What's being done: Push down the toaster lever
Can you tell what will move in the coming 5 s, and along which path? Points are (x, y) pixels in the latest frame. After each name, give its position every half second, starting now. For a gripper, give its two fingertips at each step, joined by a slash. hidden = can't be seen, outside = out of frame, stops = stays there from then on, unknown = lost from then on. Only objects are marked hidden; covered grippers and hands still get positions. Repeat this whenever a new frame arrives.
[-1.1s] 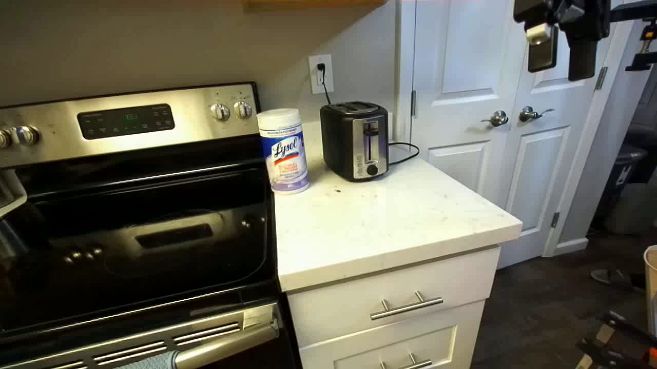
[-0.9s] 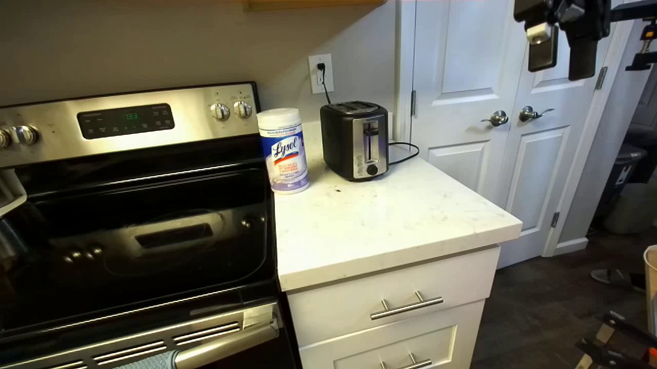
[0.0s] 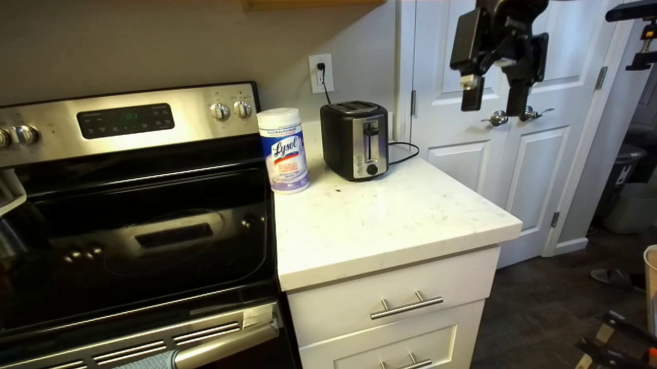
gripper: (515, 116)/(473, 111) (452, 146)/(411, 142) (403, 138)/(365, 130) (374, 140)/(344, 134) (366, 129)/(355, 127) (369, 124)/(369, 124) (377, 129)/(376, 129) (379, 132)/(379, 132) (383, 126)/(383, 126) (378, 126)/(378, 126) (367, 130)/(367, 130)

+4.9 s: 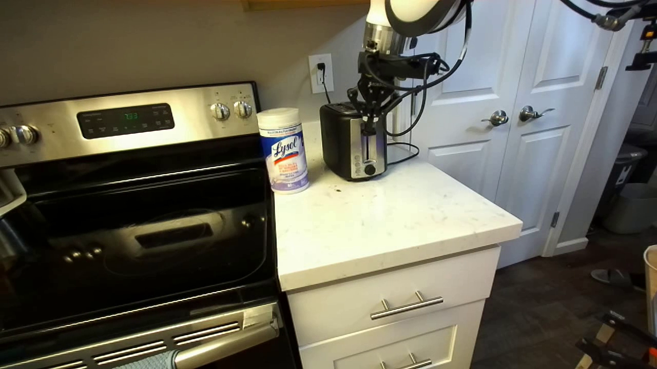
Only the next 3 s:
black toaster lever: (368, 129) (368, 130) (368, 135) (368, 144) (368, 155) stops
gripper: (368, 130)/(368, 130) (368, 131)/(368, 131) (369, 132)/(368, 132) (367, 147)/(367, 147) (365, 159)/(364, 159) (366, 161)/(366, 161) (368, 153)/(367, 153)

